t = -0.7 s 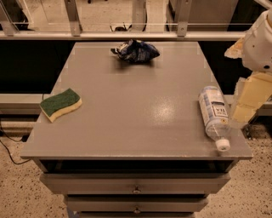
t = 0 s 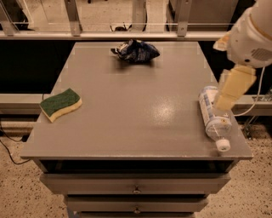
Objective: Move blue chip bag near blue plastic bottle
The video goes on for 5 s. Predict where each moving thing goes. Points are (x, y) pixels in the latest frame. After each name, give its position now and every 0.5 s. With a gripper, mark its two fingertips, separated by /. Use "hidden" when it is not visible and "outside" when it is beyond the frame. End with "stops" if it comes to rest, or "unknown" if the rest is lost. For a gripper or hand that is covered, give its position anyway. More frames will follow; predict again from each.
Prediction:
blue chip bag: (136, 52) (136, 52) (136, 52) (136, 52) (136, 52) (136, 52) (136, 52) (136, 52) (135, 49) (138, 48) (151, 58)
robot gripper with yellow fingers: (217, 114)/(214, 47) (191, 96)/(192, 37) (165, 78)/(171, 27) (153, 72)/(161, 30) (141, 66)/(150, 32) (136, 66)/(146, 35) (134, 63)/(142, 38) (133, 55)/(137, 42) (135, 46)/(136, 40) (139, 43)/(139, 37) (152, 52)/(152, 45)

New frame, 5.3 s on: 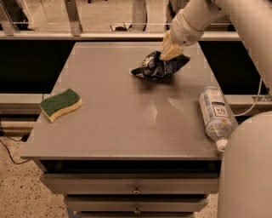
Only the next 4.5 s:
blue chip bag: (161, 66) (175, 65) (186, 65) (193, 66) (196, 68) (196, 70) stops
robot gripper with yellow fingers: (161, 59)/(161, 53) (175, 58)/(175, 52) (187, 58)/(186, 52) (194, 59)/(193, 53) (198, 62)/(197, 55) (199, 66)/(197, 57) (204, 72)/(200, 57) (214, 84)/(205, 47) (223, 89)/(215, 46) (235, 87)/(230, 43)

